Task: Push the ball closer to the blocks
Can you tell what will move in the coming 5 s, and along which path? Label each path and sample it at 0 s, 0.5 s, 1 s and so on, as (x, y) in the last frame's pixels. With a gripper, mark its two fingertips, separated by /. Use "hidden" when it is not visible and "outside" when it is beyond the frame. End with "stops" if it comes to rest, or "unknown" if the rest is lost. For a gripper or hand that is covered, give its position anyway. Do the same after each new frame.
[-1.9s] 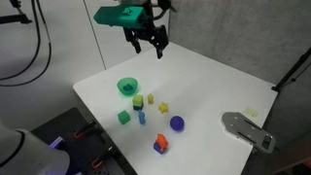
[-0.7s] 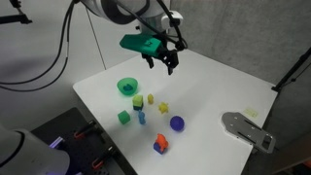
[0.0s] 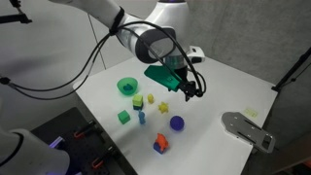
purple spiky ball: (177, 123) (177, 123) (177, 123) (177, 123) (177, 123) (177, 123) (177, 123) (176, 121) (172, 120) (170, 119) (172, 117)
gripper: (186, 100)/(171, 91) (197, 117)/(182, 106) (202, 124)/(187, 114) (201, 127)/(188, 117) (200, 125)/(187, 117) (200, 131)/(187, 123) (198, 132)/(185, 124) (197, 130)/(184, 123) (193, 129)/(179, 121) (185, 124)/(171, 117) (184, 112)/(170, 106)

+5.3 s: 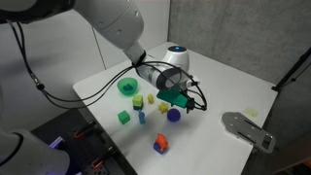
purple spiky ball: (173, 115) (172, 117) (170, 119) (169, 118) (167, 118) (162, 116) (157, 115) stops
gripper: (187, 112)/(173, 106) (194, 118)/(180, 111) (196, 122)/(183, 116) (193, 122)/(180, 117) (188, 125)/(175, 119) (182, 124)/(169, 118) (175, 118)/(162, 113) (165, 111)/(152, 107) (160, 100)/(146, 96) (157, 89)/(143, 85) (147, 77)/(134, 70)

